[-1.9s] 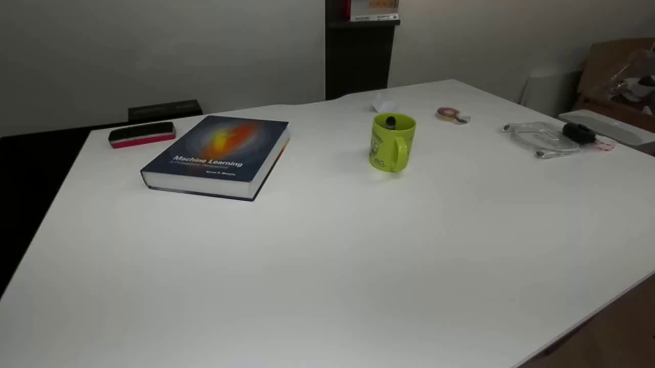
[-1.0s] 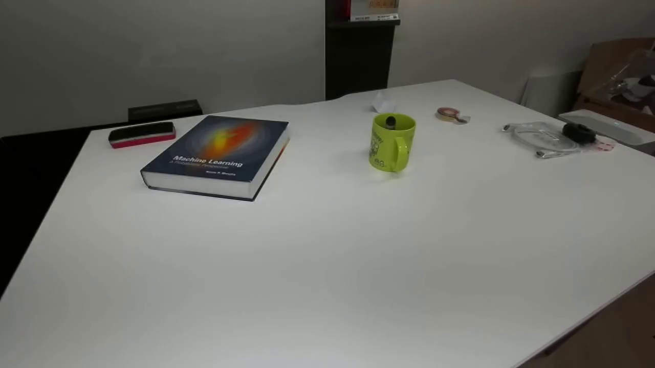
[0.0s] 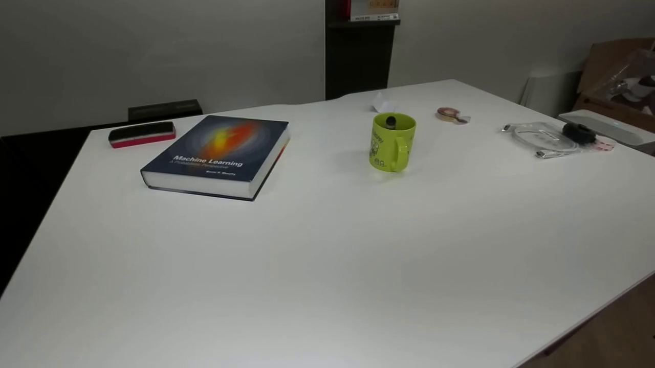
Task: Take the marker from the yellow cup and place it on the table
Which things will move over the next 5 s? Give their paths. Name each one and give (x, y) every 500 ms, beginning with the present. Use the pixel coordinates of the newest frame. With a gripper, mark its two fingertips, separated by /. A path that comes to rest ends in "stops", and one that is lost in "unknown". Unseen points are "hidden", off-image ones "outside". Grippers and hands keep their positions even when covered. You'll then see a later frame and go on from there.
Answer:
black and grey marker: (390, 138) (390, 138) (390, 138) (390, 138) (390, 138) (390, 138) (390, 138) (390, 138) (391, 134) (394, 124) (396, 114)
black robot gripper: outside outside outside outside (380, 114)/(418, 91) (384, 122)/(421, 101) (384, 127)/(421, 106) (382, 129)/(416, 111) (383, 125)/(409, 111) (389, 114)/(407, 104) (395, 102)/(406, 98)

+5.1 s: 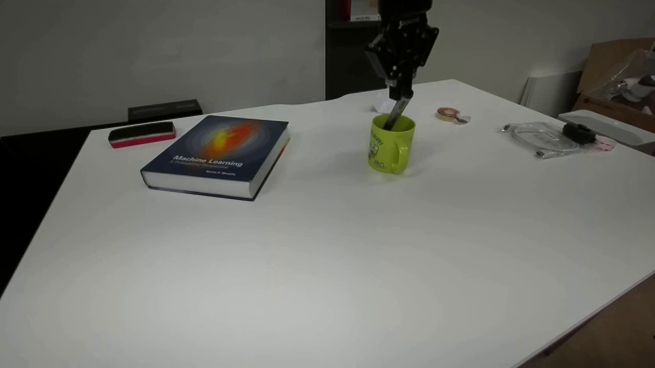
black and grey marker: (397, 111) (427, 102) (456, 93) (482, 85) (445, 106) (419, 108) (435, 104) (454, 116) (456, 119) (451, 117) (445, 113)
black robot gripper: (396, 99)/(405, 96) (426, 92)/(435, 89) (455, 85)/(465, 82) (481, 79)/(491, 77) (450, 99)/(458, 98) (428, 103)/(434, 102) (446, 97)/(452, 97) (466, 108)/(472, 109) (468, 111)/(474, 111) (463, 109)/(468, 108) (456, 106)/(461, 105)

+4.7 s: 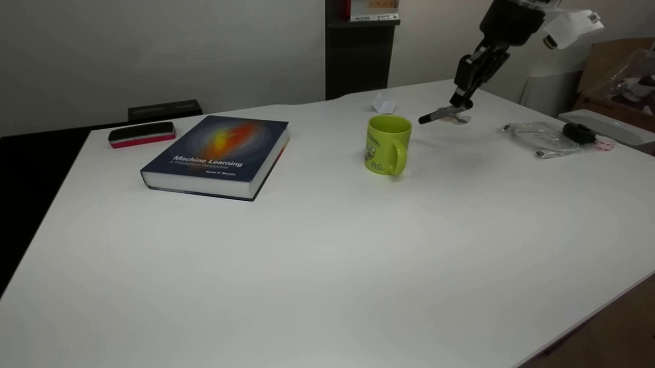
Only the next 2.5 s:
black and grey marker: (445, 112) (445, 113) (434, 104) (440, 127) (445, 147) (447, 155)
black robot gripper: (456, 105)/(462, 104) (455, 106)/(460, 105) (443, 100)/(448, 99) (450, 125)/(455, 122) (456, 148)/(461, 143) (456, 158)/(461, 154)

